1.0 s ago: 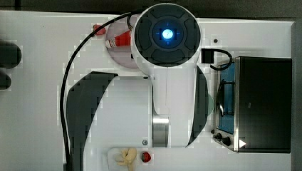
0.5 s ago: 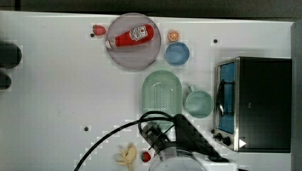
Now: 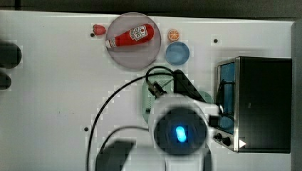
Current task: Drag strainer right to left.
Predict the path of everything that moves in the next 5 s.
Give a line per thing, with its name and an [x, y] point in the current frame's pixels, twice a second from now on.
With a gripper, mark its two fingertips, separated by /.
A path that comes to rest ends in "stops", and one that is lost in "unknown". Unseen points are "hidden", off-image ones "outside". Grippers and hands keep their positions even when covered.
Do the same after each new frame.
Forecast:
green oval strainer: [162, 99] [162, 99] [162, 99] [159, 98] [153, 97] [143, 99] [121, 100] [106, 102] [90, 98] [72, 98] [60, 97]
gripper: [176, 116]/[159, 92] [166, 118]/[162, 97] [158, 111]/[155, 92] [148, 116]/[146, 97] [140, 114]/[138, 96] [129, 115]/[129, 96] [106, 115]/[106, 96] [91, 116]/[92, 97] [77, 111]/[78, 92] [60, 112]/[60, 93] [45, 115]/[45, 95]

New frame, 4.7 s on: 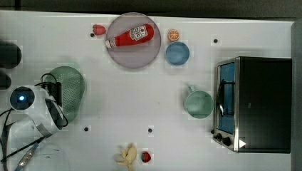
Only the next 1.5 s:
green oval strainer: [62, 96] [57, 97] hidden [55, 98]
gripper: [52, 112]/[51, 92] [49, 118]/[48, 99] [64, 114]/[60, 92] [126, 88]/[110, 59]

